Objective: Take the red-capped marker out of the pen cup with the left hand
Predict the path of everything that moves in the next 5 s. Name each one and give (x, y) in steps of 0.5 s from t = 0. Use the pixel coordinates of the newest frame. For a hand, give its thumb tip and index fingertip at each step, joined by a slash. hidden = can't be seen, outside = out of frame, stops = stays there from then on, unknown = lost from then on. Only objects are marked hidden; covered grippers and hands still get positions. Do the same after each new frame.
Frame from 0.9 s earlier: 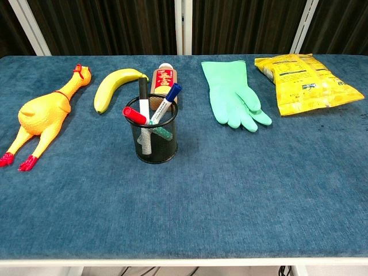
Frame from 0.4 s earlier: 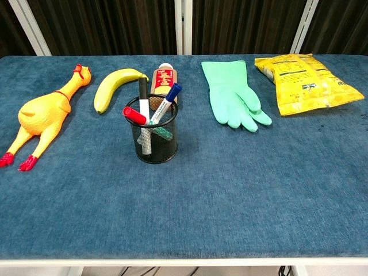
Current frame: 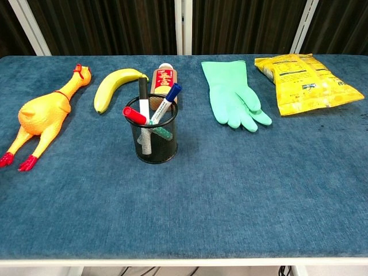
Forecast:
red-capped marker: (148, 124) (148, 124) (148, 124) (148, 124) (148, 124) (148, 124) (148, 124) (147, 124) (148, 123) (146, 108) (117, 59)
left robot hand: outside (11, 98)/(56, 32) (90, 137)/(135, 82) (110, 123)/(138, 87) (128, 128)/(145, 100) (127, 127)/(142, 103) (129, 124)/(140, 106) (131, 121)/(139, 108) (132, 119)/(138, 108) (131, 103)/(135, 90) (96, 53)/(97, 37)

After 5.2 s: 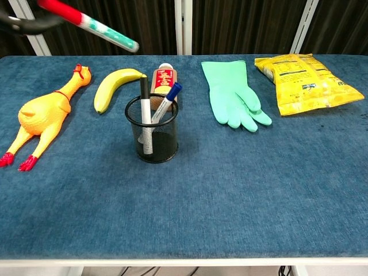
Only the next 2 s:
red-capped marker: (89, 24) (48, 80) (58, 122) (58, 160) (68, 179)
left robot hand: (63, 18)/(61, 0) (23, 76)/(21, 62) (35, 116)/(38, 99) (33, 139)/(49, 105) outside

